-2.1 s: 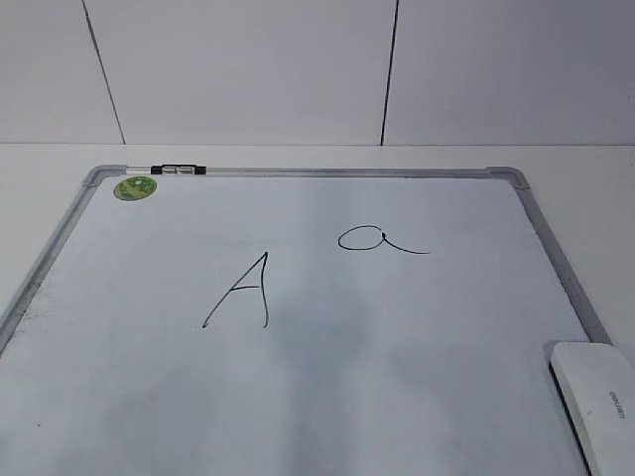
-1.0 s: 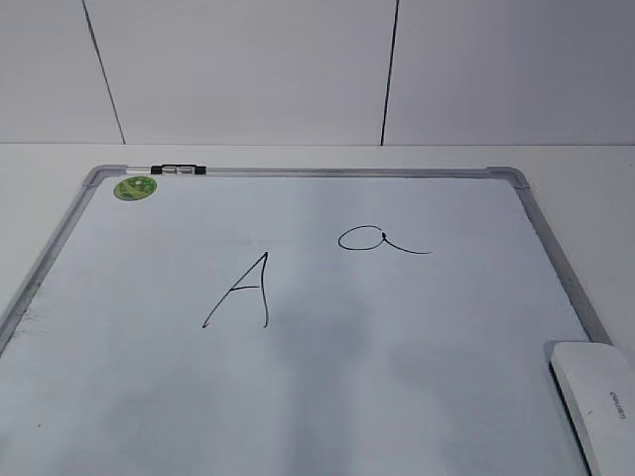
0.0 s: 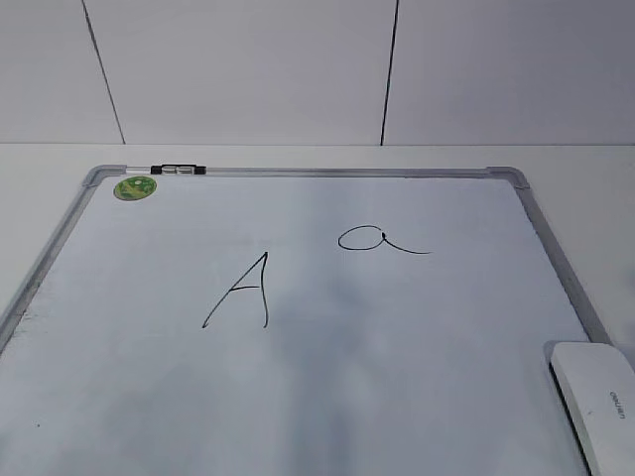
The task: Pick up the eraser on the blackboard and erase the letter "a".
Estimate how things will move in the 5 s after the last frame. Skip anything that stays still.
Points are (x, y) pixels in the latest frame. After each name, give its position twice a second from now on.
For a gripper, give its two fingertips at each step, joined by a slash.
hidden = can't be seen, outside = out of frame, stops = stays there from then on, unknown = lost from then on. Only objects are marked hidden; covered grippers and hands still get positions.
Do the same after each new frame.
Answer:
right gripper: outside outside outside outside outside (632, 428)/(633, 425) (621, 403)/(633, 401) (611, 411)/(633, 408) (591, 409)/(633, 406) (578, 414)/(633, 410) (578, 413)/(633, 410)

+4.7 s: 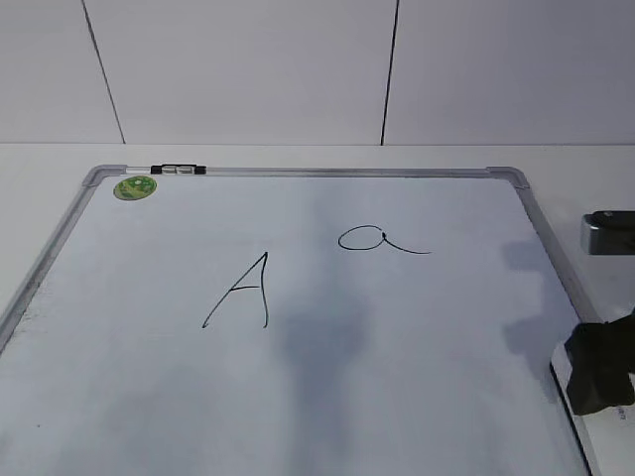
white eraser: (605, 415) (605, 415) (605, 415) (605, 415) (605, 415) (605, 415) (605, 415) (605, 415) (605, 415) (608, 405) (611, 402)
right gripper: (576, 415)/(633, 411) (578, 413)/(633, 410) (577, 419)/(633, 415) (576, 425)/(633, 421) (575, 429)/(633, 425) (571, 429)/(633, 425) (568, 429)/(633, 425) (567, 431)/(633, 426) (569, 430)/(633, 425) (569, 418)/(633, 413) (573, 414)/(633, 408)

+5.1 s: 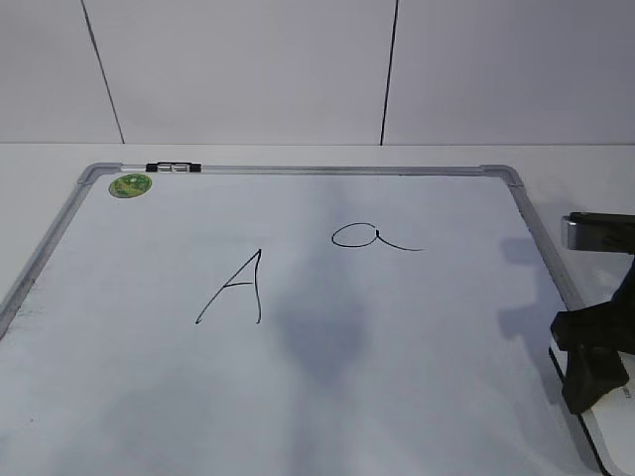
white eraser: (611, 402) (619, 408) (627, 376) (609, 326) (600, 297) (587, 303) (583, 297) (579, 292) (576, 289) (536, 268) (460, 229)
left gripper: outside outside outside outside (17, 256)/(24, 254) (17, 260)/(25, 258) (12, 271)/(27, 269) (7, 282)/(29, 280) (10, 286)/(29, 284) stops
right gripper: (573, 414)/(633, 408) (586, 424)/(633, 418) (599, 395)/(633, 388) (578, 341)/(633, 333) (565, 310)/(633, 300) (553, 318)/(633, 296) (549, 311)/(633, 291) (546, 305)/(632, 287) (544, 302)/(631, 284) (503, 281)/(585, 261) (426, 240)/(497, 220)

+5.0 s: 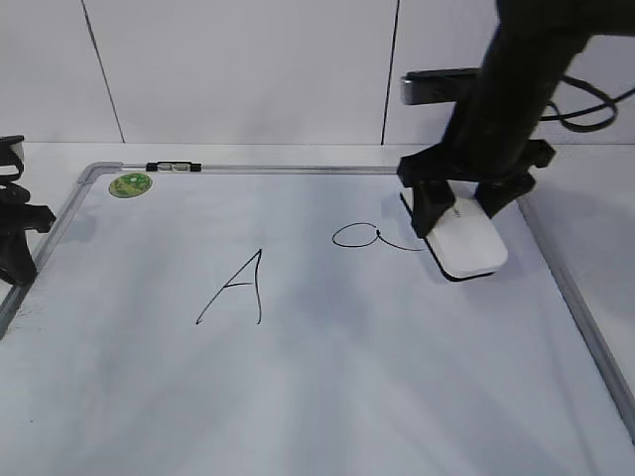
white eraser: (453, 226) (419, 233) (384, 240) (352, 251) (388, 237) (426, 224) (415, 227) (378, 240) (351, 226) (433, 225) (541, 259)
right gripper: (420, 237)/(490, 217) (388, 245)/(453, 223) (356, 253)/(415, 230) (326, 263)/(383, 237) (361, 247)/(418, 225) (397, 234)/(455, 214) (386, 237)/(444, 216) (349, 250)/(407, 228) (322, 237)/(382, 211) (401, 235)/(468, 214) (504, 266)/(580, 253)

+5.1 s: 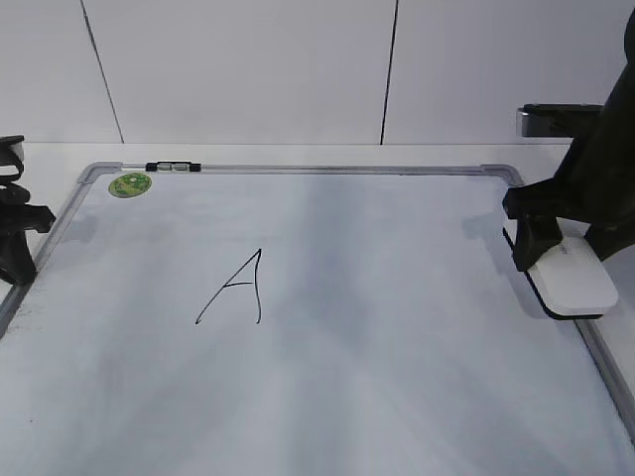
white eraser: (559, 265) (541, 261) (542, 270) (544, 274) (540, 275) stops
left gripper: (15, 285)/(27, 284) (15, 285)/(27, 284) (15, 285)/(27, 284) (15, 285)/(27, 284) (15, 285)/(27, 284) (14, 283)/(27, 282) (10, 270)/(29, 268) (0, 238)/(24, 240) outside outside outside
right gripper: (521, 271)/(598, 260) (504, 267)/(580, 259) (506, 277)/(580, 269) (507, 281)/(580, 273) (502, 281)/(577, 274) (505, 257)/(574, 255) (526, 236)/(597, 229) (548, 206)/(613, 200) (594, 157)/(633, 152) outside outside

